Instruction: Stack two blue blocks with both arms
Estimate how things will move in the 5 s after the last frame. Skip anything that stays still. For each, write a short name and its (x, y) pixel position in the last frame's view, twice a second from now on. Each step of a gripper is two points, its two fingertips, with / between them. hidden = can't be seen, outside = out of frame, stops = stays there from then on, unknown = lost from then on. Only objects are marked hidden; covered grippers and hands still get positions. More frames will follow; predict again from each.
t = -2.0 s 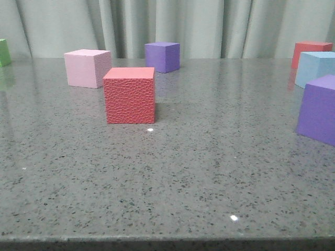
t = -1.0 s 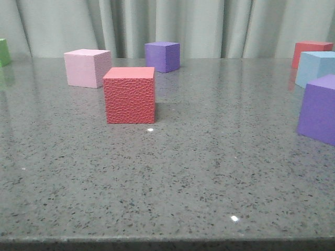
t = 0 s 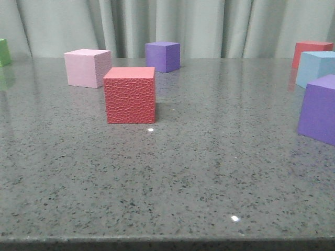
light blue block: (319, 71) (319, 71) (319, 71) (319, 71) (319, 71) (319, 71) (319, 71) (319, 71) (319, 71) (314, 71) (260, 65)
robot's right gripper: outside outside outside outside outside (317, 36)/outside (308, 53)/outside (304, 63)/outside (307, 63)/outside (299, 61)/(329, 63) (235, 30)/(264, 31)

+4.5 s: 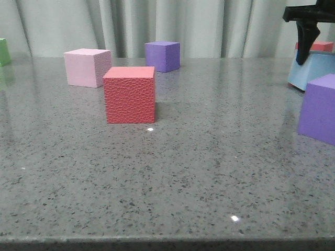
light blue block: (314, 71) (260, 65) (207, 58) (163, 54) (158, 60) (154, 64) (146, 64) (139, 73) stops
robot's right gripper: (299, 61)/(329, 63) (235, 30)/(264, 31) (177, 20)/(207, 26) (146, 41)/(174, 47) (143, 52)/(170, 58) (140, 50)/(167, 58) (131, 45)/(159, 54) (128, 48)/(160, 58) (123, 17)/(156, 29) outside outside

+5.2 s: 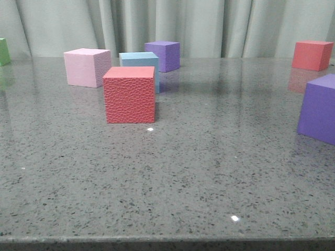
light blue block: hidden hidden hidden hidden hidden hidden (0, 17) (24, 5) (84, 1) (137, 5) (138, 18)

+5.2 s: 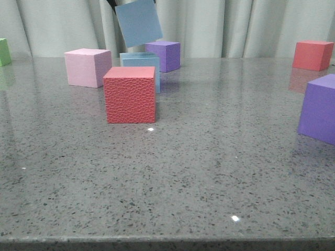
light blue block: (139, 23) (138, 22) (137, 24) (139, 31) (141, 38) stops

